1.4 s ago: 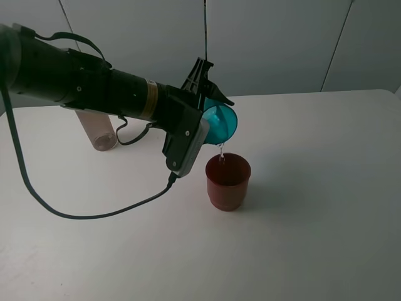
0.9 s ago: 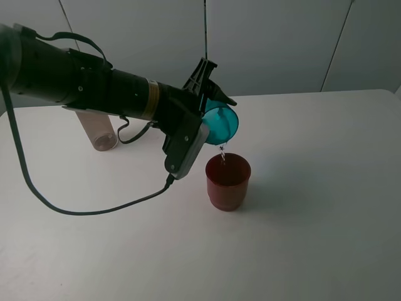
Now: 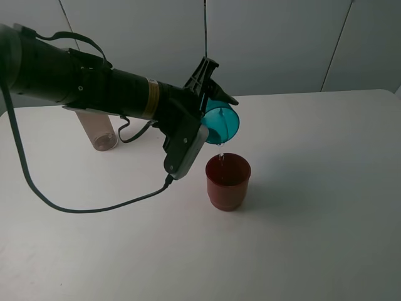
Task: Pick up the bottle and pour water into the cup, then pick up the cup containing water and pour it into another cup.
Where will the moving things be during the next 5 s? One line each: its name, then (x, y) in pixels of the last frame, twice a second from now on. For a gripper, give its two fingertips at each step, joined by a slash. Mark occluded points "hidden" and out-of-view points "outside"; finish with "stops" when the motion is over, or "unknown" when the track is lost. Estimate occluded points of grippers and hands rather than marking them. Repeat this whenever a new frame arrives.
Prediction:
teal translucent cup: (220, 121) (221, 120) (222, 118) (223, 115) (223, 111) (223, 110) (225, 111) (215, 95) (184, 89) (178, 103) (179, 119)
black robot gripper: (219, 137)/(239, 103) (220, 136)/(241, 103) (224, 133)/(245, 102) (227, 130)/(247, 100) (226, 128)/(248, 100) (225, 127)/(249, 100) (227, 129)/(247, 97) (227, 118)/(222, 76) (204, 102)/(186, 75) (198, 110)/(180, 91) (199, 122)/(182, 107)

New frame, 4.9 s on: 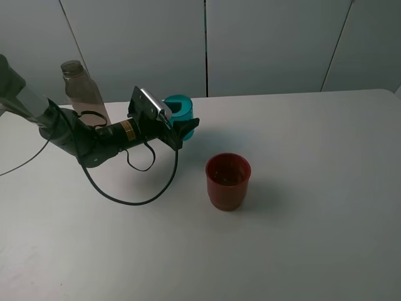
teal translucent cup: (179, 118) (180, 127) stops
black robot gripper: (199, 121)/(182, 106) (199, 129)/(182, 115) (202, 113)/(182, 94) (194, 74)/(173, 54) (170, 14)/(149, 0) outside outside outside outside outside outside

